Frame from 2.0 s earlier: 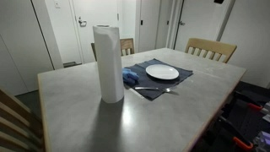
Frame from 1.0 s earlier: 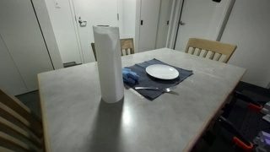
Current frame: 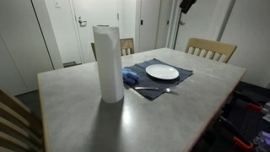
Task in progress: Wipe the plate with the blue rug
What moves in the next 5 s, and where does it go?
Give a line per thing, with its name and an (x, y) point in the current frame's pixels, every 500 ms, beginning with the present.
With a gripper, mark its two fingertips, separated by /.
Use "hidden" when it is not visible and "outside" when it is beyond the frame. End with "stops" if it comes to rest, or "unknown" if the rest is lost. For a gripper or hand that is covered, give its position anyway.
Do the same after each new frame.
gripper: (184, 12)/(183, 8) (174, 14)/(173, 10) (172, 20)/(170, 16) (161, 34)/(156, 33) (151, 46)/(145, 46) (146, 56)/(139, 57) (145, 56)/(138, 58) (151, 61)/(142, 64) (143, 64)/(131, 66) (137, 69)/(123, 71) (135, 70)/(121, 72)

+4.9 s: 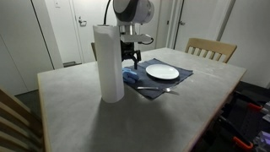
light blue cloth: (129, 76) (129, 76) (129, 76) (129, 76) (129, 76) (127, 71) (127, 59) (135, 52) (148, 59) (160, 63) (167, 71)
gripper: (135, 70)/(121, 72) (137, 69)/(122, 72) (136, 74)/(122, 77) (136, 75)/(124, 77) (133, 76)/(129, 77) (131, 72)/(129, 73) (132, 61)/(130, 61) (139, 52)/(138, 52) (152, 59)/(151, 59) (166, 63)/(165, 63) (172, 70)/(171, 70)

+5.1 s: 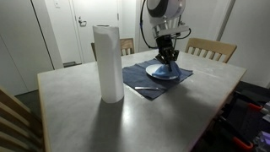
light blue cloth: (168, 72) (169, 74) (169, 74) (168, 75) (170, 76) (168, 74) (167, 73) (164, 71) (161, 68) (155, 68) (153, 69)
gripper: (173, 71)/(171, 71) (173, 75)/(172, 75) (173, 75)/(172, 75) (172, 78)/(171, 78) (175, 78)/(174, 79) (176, 75)/(174, 75) (171, 74)/(169, 74) (169, 73)/(167, 73) (164, 70)/(163, 71) (158, 69)/(157, 70) (156, 71)/(154, 71)

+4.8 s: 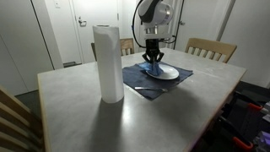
light blue cloth: (151, 68) (155, 70) (166, 74) (173, 73) (171, 71) (167, 71) (162, 70) (157, 70) (167, 70) (182, 71) (188, 70)
gripper: (155, 70)/(154, 70) (160, 71)/(158, 71) (170, 74)/(168, 74) (178, 74)/(176, 75) (177, 72)/(176, 72) (171, 72)/(170, 72) (164, 71)/(162, 71) (159, 71)/(158, 71) (167, 74)/(166, 74) (185, 70)/(183, 71) (193, 68)/(191, 68)

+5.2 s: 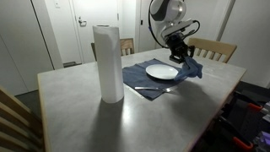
light blue cloth: (189, 70) (182, 73) (174, 73) (166, 73) (161, 72) (157, 71) (159, 69) (166, 70) (166, 73) (161, 72) (162, 71)
gripper: (192, 68)/(190, 69) (181, 73)/(179, 74) (172, 75)/(170, 75) (162, 74)/(161, 74) (159, 75)/(158, 75) (155, 73)/(153, 73) (156, 70)/(154, 70) (163, 71)/(162, 71) (164, 75)/(162, 75) (159, 74)/(158, 75) (157, 72)/(156, 72)

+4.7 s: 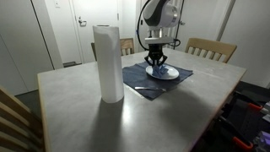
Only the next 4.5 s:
light blue cloth: (159, 71) (164, 71) (169, 71) (165, 72) (155, 68) (138, 66) (128, 73) (130, 79) (130, 78) (129, 76)
gripper: (157, 73)/(155, 73) (159, 72)/(158, 72) (166, 73)/(165, 73) (164, 77)/(163, 77) (154, 69)/(153, 69) (136, 62)/(134, 62) (127, 73)/(125, 73) (132, 81)/(130, 81) (135, 79)/(129, 78) (139, 63)/(125, 61)

